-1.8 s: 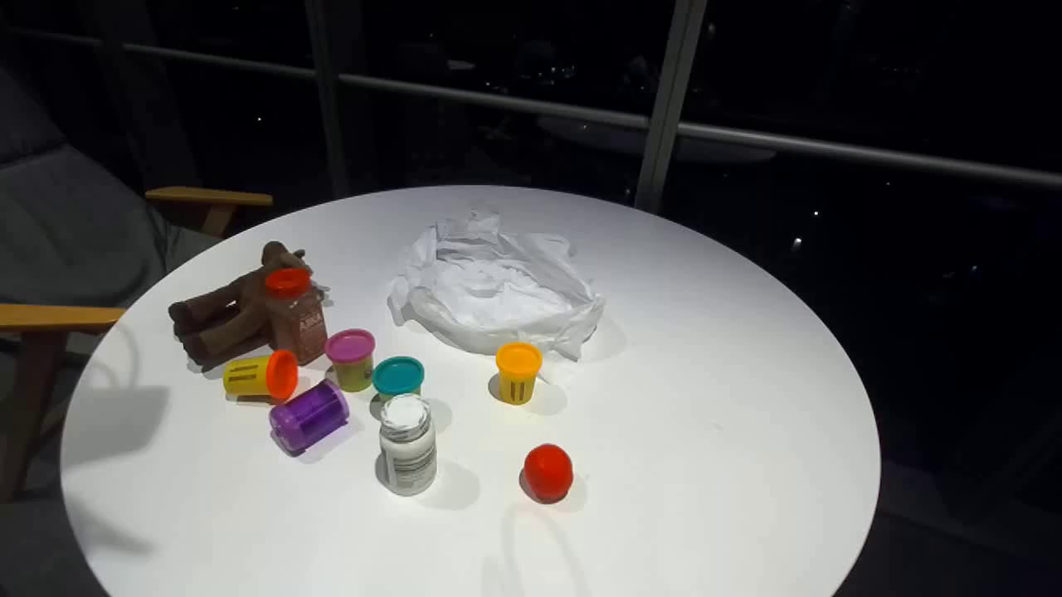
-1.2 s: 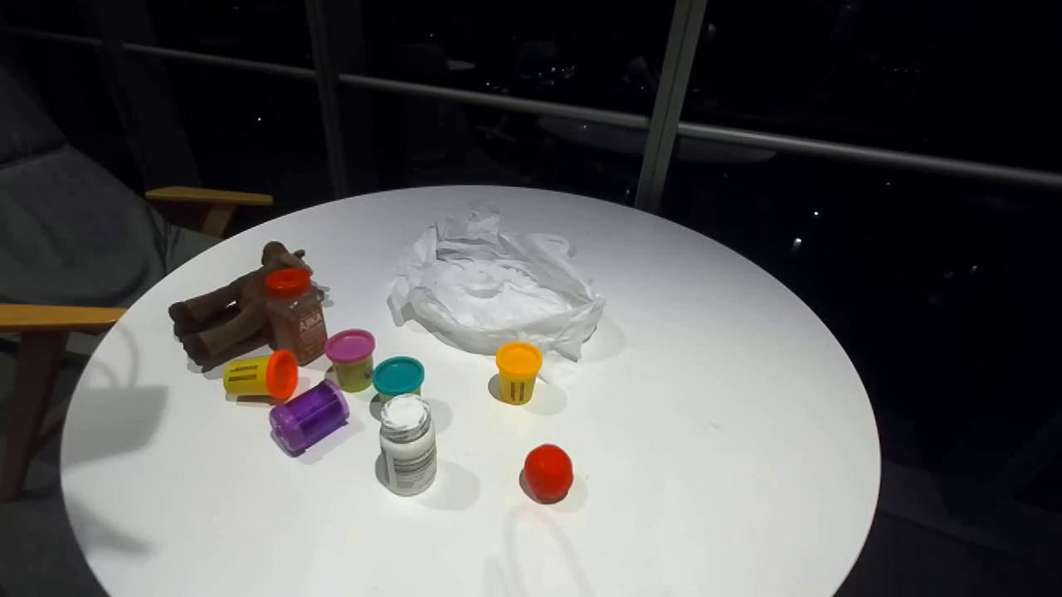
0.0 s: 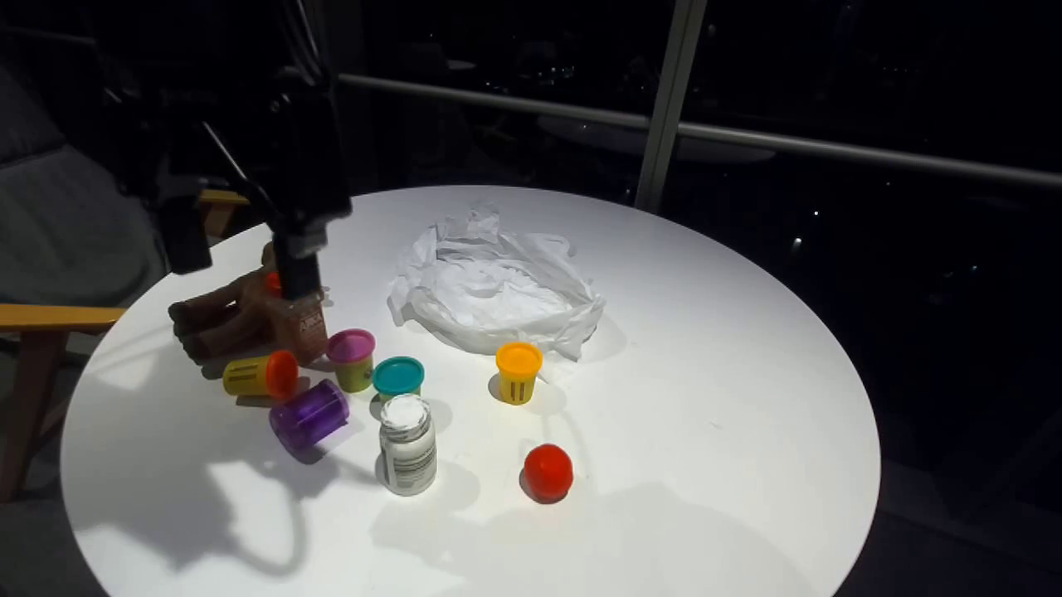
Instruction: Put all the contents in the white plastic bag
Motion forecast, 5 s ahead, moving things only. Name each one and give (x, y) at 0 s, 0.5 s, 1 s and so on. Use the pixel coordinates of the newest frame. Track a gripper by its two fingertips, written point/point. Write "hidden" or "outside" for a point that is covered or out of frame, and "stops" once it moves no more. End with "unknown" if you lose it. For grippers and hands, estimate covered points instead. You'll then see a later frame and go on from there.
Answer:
yellow tub with yellow-orange lid: (518, 373) (518, 373) (518, 373) (518, 373) (520, 374) (534, 373) (523, 316) (511, 259) (511, 267) (524, 298) (550, 313)
gripper: (309, 294)/(205, 272) (425, 365)/(339, 337) (479, 386)/(405, 356) (532, 377)/(466, 348) (551, 389)/(490, 359) (551, 378)/(521, 360) (561, 359)/(530, 342) (544, 230)/(513, 220) (509, 277)/(485, 267) (540, 286)/(517, 278) (562, 313)/(539, 304)

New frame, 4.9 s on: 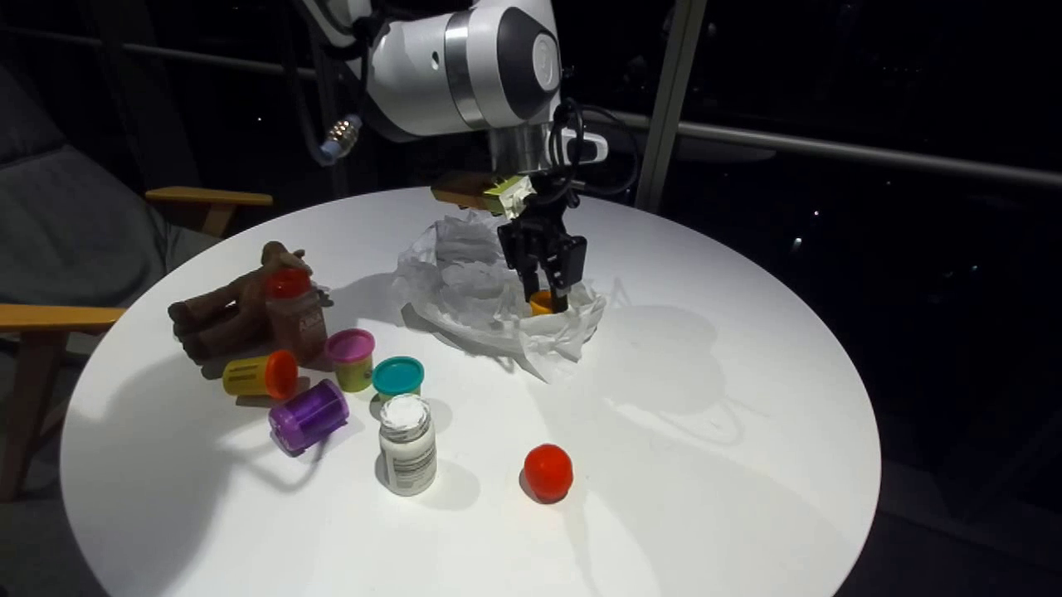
yellow tub with yellow-orange lid: (548, 312) (563, 318) (542, 336) (533, 344) (533, 345) (533, 345) hidden hidden hidden hidden hidden
red ball: (548, 473) (548, 473) (548, 473) (548, 473) (548, 473) (548, 473) (548, 473) (548, 473) (548, 473) (549, 477) (548, 398)
white plastic bag: (501, 292) (514, 298) (491, 316) (479, 323) stops
gripper: (559, 311)/(537, 302) (576, 319)/(553, 309) (561, 337)/(536, 327) (556, 331)/(513, 314) (561, 260)/(503, 241) (557, 362)/(472, 321) (531, 454)/(458, 391) (555, 471)/(488, 409) (569, 501)/(504, 436) (565, 506)/(525, 465) (585, 497)/(555, 465)

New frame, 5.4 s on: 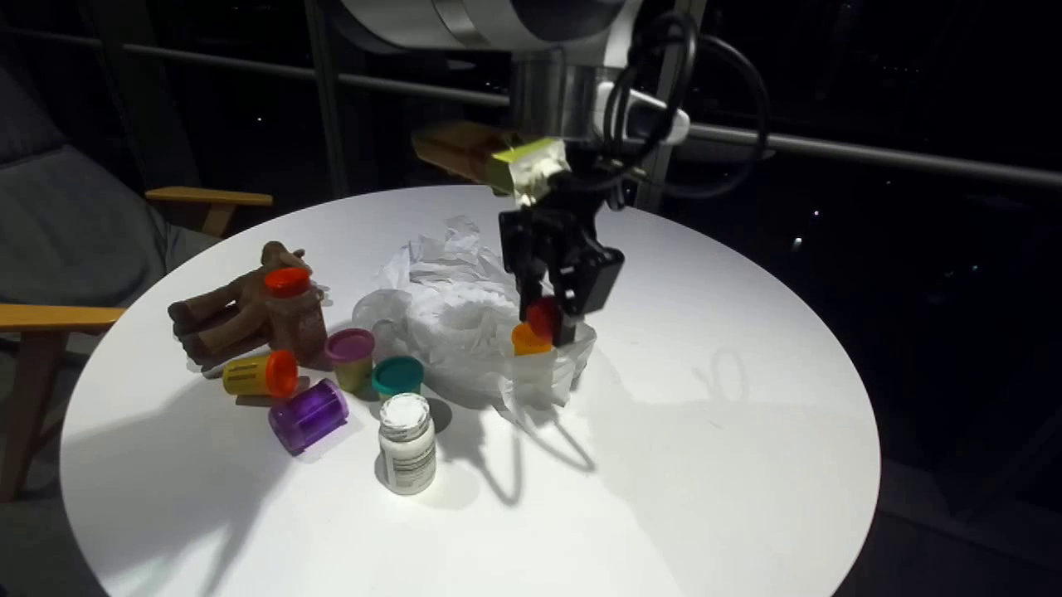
red ball: (548, 318) (454, 287) (463, 317) stops
gripper: (562, 345)/(534, 326) (462, 306)/(442, 293) (472, 332)/(453, 320) (514, 288)/(474, 266) (495, 238)/(442, 216) (415, 289)/(334, 254) (350, 401)/(268, 357) (375, 427)/(293, 389) (391, 454)/(314, 412) (428, 451)/(356, 408) (440, 453)/(398, 426)

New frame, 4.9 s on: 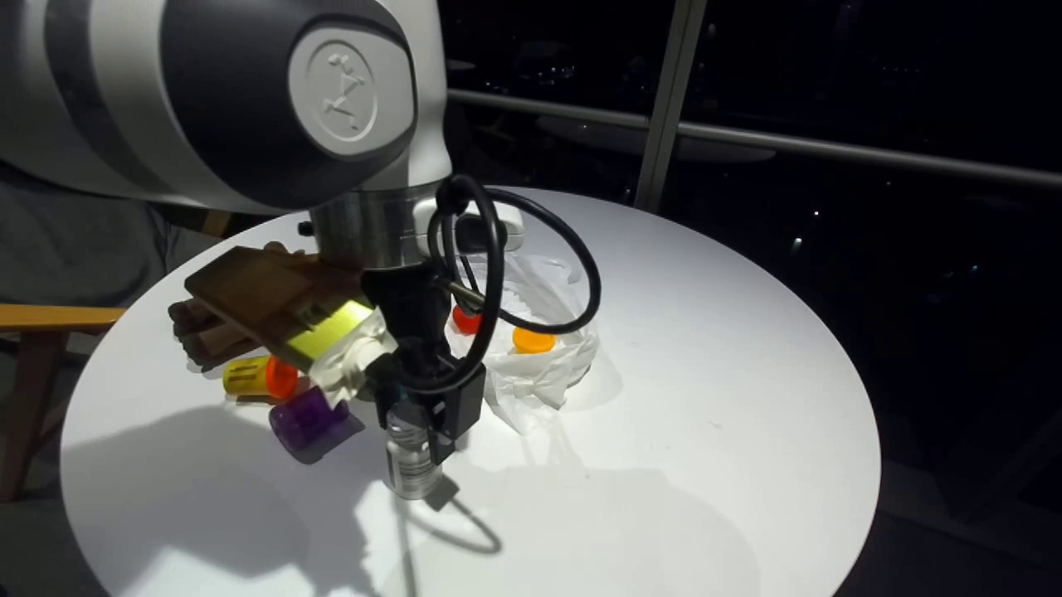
white pill bottle: (412, 448) (436, 388) (455, 312) (448, 316) (453, 320) (467, 324) (476, 328) stops
gripper: (442, 454)/(394, 424) (448, 419)/(416, 398) (479, 263)/(448, 250) (463, 295)/(437, 281) (465, 319)/(441, 305) (483, 309)/(461, 294) (486, 334)/(463, 320) (488, 264)/(439, 244) (407, 215)/(358, 199) (290, 242)/(238, 216) (261, 265)/(200, 242)

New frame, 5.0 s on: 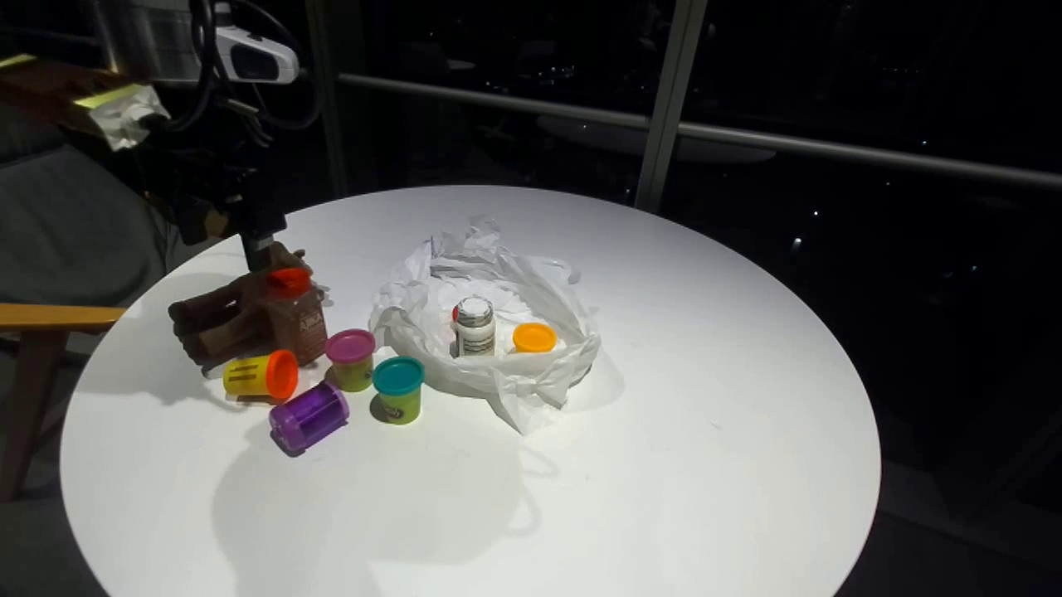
brown jar with red lid: (295, 317) (295, 317) (294, 319) (299, 304) (307, 278) (324, 244) (371, 204) (409, 233) (418, 255) (412, 277) (404, 288)
gripper: (261, 265)/(200, 242) (290, 277)/(224, 258) (300, 302)/(236, 282) (323, 300)/(266, 282) (317, 299)/(290, 289) (338, 216)/(312, 208) (386, 185)/(364, 178) (422, 222)/(403, 212) (429, 242)/(412, 232) (426, 266)/(409, 255) (412, 281)/(392, 270)

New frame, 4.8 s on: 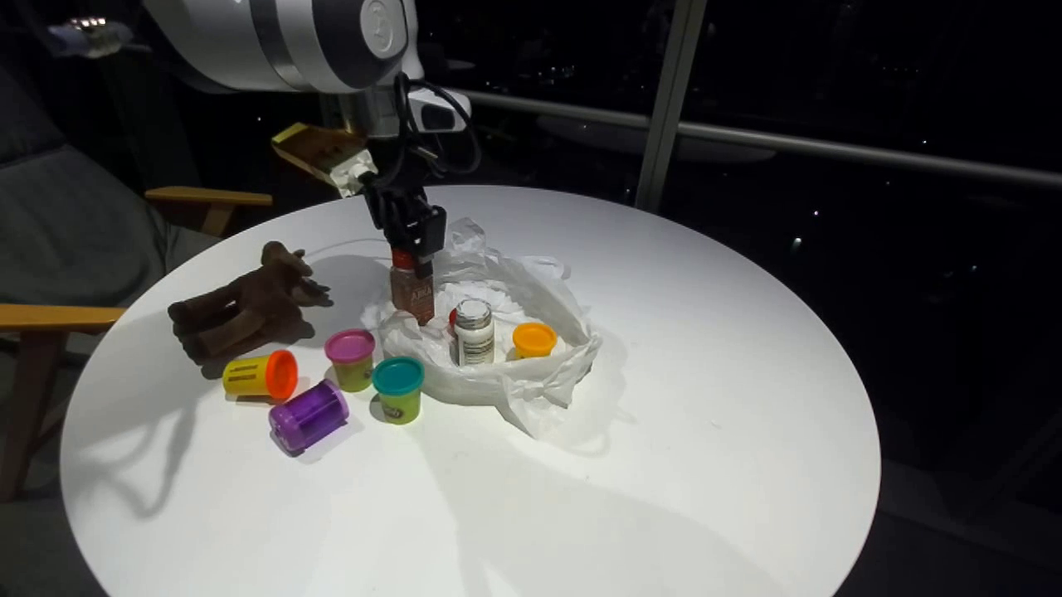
purple bottle: (309, 416) (309, 416) (309, 416) (309, 416) (309, 416) (309, 416) (309, 416) (309, 416) (309, 419) (313, 418) (318, 386)
gripper: (424, 274)/(406, 263) (408, 277)/(377, 259) (380, 199)/(331, 182) (258, 268)/(197, 241) (245, 407)/(177, 370) (292, 427)/(224, 394) (300, 424)/(233, 391) (309, 428)/(243, 396) (342, 434)/(279, 401) (326, 454)/(284, 432) (326, 429)/(296, 415)

